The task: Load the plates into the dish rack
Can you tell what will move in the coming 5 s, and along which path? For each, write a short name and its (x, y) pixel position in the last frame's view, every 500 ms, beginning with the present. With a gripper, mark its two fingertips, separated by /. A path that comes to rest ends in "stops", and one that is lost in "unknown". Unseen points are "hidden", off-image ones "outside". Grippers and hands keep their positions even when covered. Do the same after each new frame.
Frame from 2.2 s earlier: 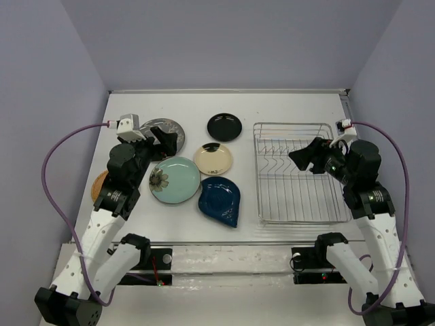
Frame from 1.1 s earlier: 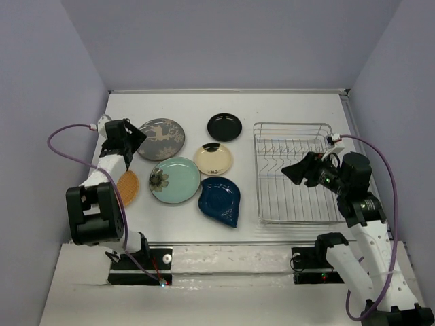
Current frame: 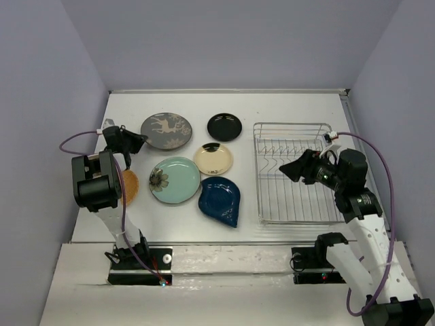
grey deer-pattern plate: (167, 131) (163, 127) (165, 111) (191, 113) (226, 120) (299, 116) (335, 135) (333, 144) (323, 151) (322, 134) (324, 131)
wire dish rack: (300, 173) (300, 173) (300, 173) (300, 173) (300, 173) (300, 173) (300, 173) (300, 173) (300, 171) (300, 158) (299, 155)
robot's left gripper: (145, 137)/(145, 137) (142, 132)/(142, 132) (142, 118)/(142, 118) (166, 117)/(166, 117) (183, 134)/(187, 127) (198, 148)/(210, 153) (201, 162)/(216, 177) (199, 163)/(215, 178) (198, 163)/(215, 177) (197, 162)/(216, 174) (194, 162)/(213, 169)
robot's right gripper: (279, 167)/(290, 167) (245, 155)/(254, 153) (205, 129)/(217, 129) (206, 109)/(218, 111) (227, 117)/(228, 117) (323, 109)/(324, 110) (354, 122)/(356, 122) (344, 131)/(345, 131) (332, 137)/(333, 137) (332, 120)/(333, 120) (322, 115)/(343, 118)

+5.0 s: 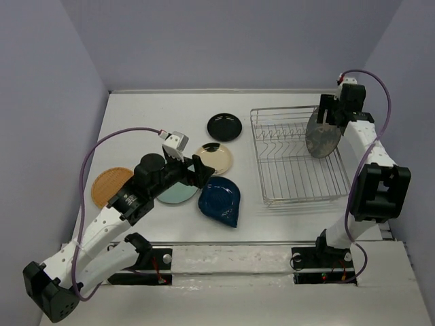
green flower plate: (175, 180) (175, 180) (175, 180) (175, 180) (175, 180) (176, 179) (178, 173) (166, 154) (191, 147) (213, 147) (264, 126)
robot's left gripper: (194, 161)/(214, 169) (187, 189)/(206, 188) (185, 202)/(202, 198) (169, 203)/(181, 191) (155, 203)/(163, 190) (157, 195)/(161, 189) (159, 186)/(159, 186) (143, 158)/(143, 158) (168, 150)/(168, 150) (173, 148)/(178, 148) (156, 138)/(178, 140)
robot's right gripper: (323, 117)/(343, 118) (320, 105)/(342, 113) (289, 128)/(308, 132) (276, 133)/(294, 134) (270, 138)/(287, 138) (268, 139)/(284, 139) (262, 141)/(278, 140) (226, 151)/(240, 148) (213, 140)/(226, 137) (218, 139)/(218, 139) (283, 116)/(285, 116)

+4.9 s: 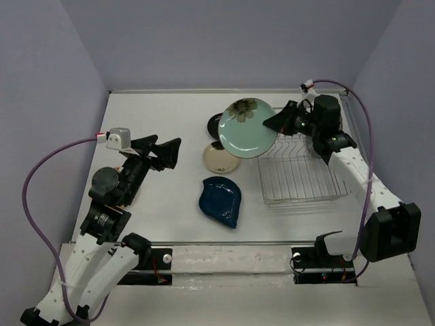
green flower plate: (248, 128) (309, 123) (317, 124) (321, 124) (315, 131) stops
small cream plate: (221, 157) (221, 157) (221, 157) (221, 157) (221, 157) (221, 157) (221, 157) (222, 156) (223, 153) (217, 144) (219, 151)
robot's left gripper: (157, 135)/(180, 138) (162, 144)/(185, 148) (170, 147)/(192, 152) (172, 148)/(195, 153) (183, 153)/(204, 159) (188, 159)/(207, 160) (190, 158)/(201, 154) (202, 156)/(208, 154) (205, 152)/(205, 152) (194, 135)/(194, 135) (202, 145)/(202, 145)
robot's right gripper: (263, 122)/(265, 122) (325, 116)/(327, 116) (332, 113)/(334, 113) (332, 111)/(335, 111) (322, 122)/(324, 121) (313, 120)/(335, 120) (309, 107)/(332, 111) (271, 131)/(289, 131) (259, 134)/(276, 133) (240, 145)/(256, 141) (232, 144)/(237, 143)

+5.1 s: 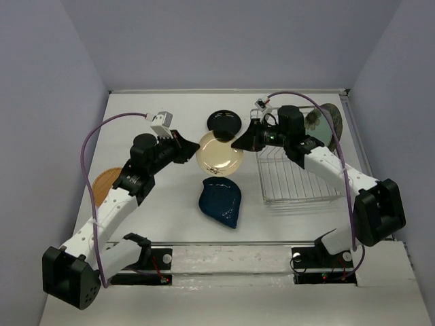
small cream plate: (220, 153) (294, 109) (311, 124) (309, 130) (306, 134) (303, 139) stops
small black plate: (224, 124) (224, 124) (224, 124) (224, 124) (224, 124) (224, 124) (225, 124) (226, 124) (221, 124) (232, 140) (269, 128)
robot's left gripper: (199, 145)/(200, 145) (188, 144)/(204, 148) (189, 145)/(205, 150) (191, 148)/(207, 150) (194, 148)/(210, 144) (198, 133)/(211, 127) (209, 129)/(216, 125) (211, 127)/(211, 127) (202, 129)/(202, 129) (214, 139)/(214, 139) (195, 147)/(213, 150)
robot's right gripper: (232, 144)/(233, 144) (307, 108)/(307, 108) (328, 117)/(328, 117) (319, 126)/(319, 126) (305, 126)/(322, 126) (299, 123)/(316, 124) (286, 133)/(300, 134) (263, 136)/(281, 135) (247, 132)/(262, 130) (243, 135)/(248, 135) (290, 122)/(290, 122)

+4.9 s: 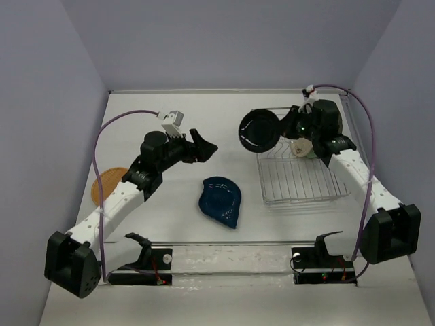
small black plate: (260, 130) (307, 120) (305, 132) (296, 139) stops
dark blue shell-shaped plate: (221, 200) (221, 200) (221, 200) (221, 200) (221, 200) (219, 195) (215, 162) (244, 143) (272, 125) (287, 126) (290, 131)
robot's left gripper: (200, 145)/(217, 146) (190, 163)/(209, 166) (191, 186)/(209, 186) (191, 197)/(209, 195) (203, 203)/(207, 203) (199, 191)/(200, 191) (195, 163)/(195, 163) (193, 160)/(206, 161) (164, 151)/(186, 155) (164, 155)/(187, 160) (164, 155)/(187, 161)
robot's right gripper: (272, 126)/(273, 126) (321, 115)/(322, 115) (317, 125)/(317, 125) (303, 126)/(316, 125) (294, 116)/(313, 116) (251, 137)/(267, 132) (230, 160)/(243, 154) (228, 157)/(230, 156) (280, 112)/(284, 112) (300, 116)/(304, 115) (294, 123)/(298, 123)

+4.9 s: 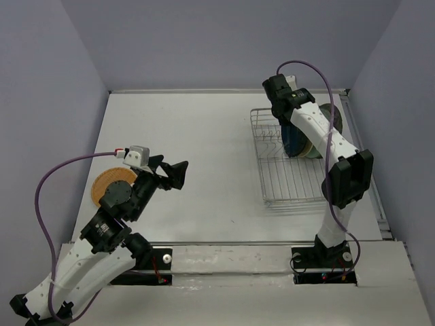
dark blue shell-shaped plate: (291, 130) (285, 134) (280, 140) stops
orange woven plate: (115, 189) (115, 189) (115, 189) (115, 189) (115, 189) (115, 189) (115, 189) (115, 189) (130, 177) (237, 109) hidden
robot's left gripper: (164, 155)/(187, 161) (163, 155)/(187, 161) (165, 155)/(188, 161) (164, 155)/(187, 159) (130, 133)/(156, 133) (117, 141)/(143, 142) (128, 149)/(153, 153) (127, 151)/(152, 155) (127, 152)/(152, 155) (151, 156)/(175, 160) (159, 158)/(182, 163)
robot's right gripper: (296, 122)/(299, 121) (292, 126)/(295, 125) (284, 135)/(290, 134) (272, 112)/(294, 112) (170, 162)/(184, 158) (133, 173)/(145, 172) (131, 180)/(139, 182) (135, 189)/(136, 189) (145, 173)/(146, 173) (248, 116)/(248, 116) (282, 126)/(283, 126)

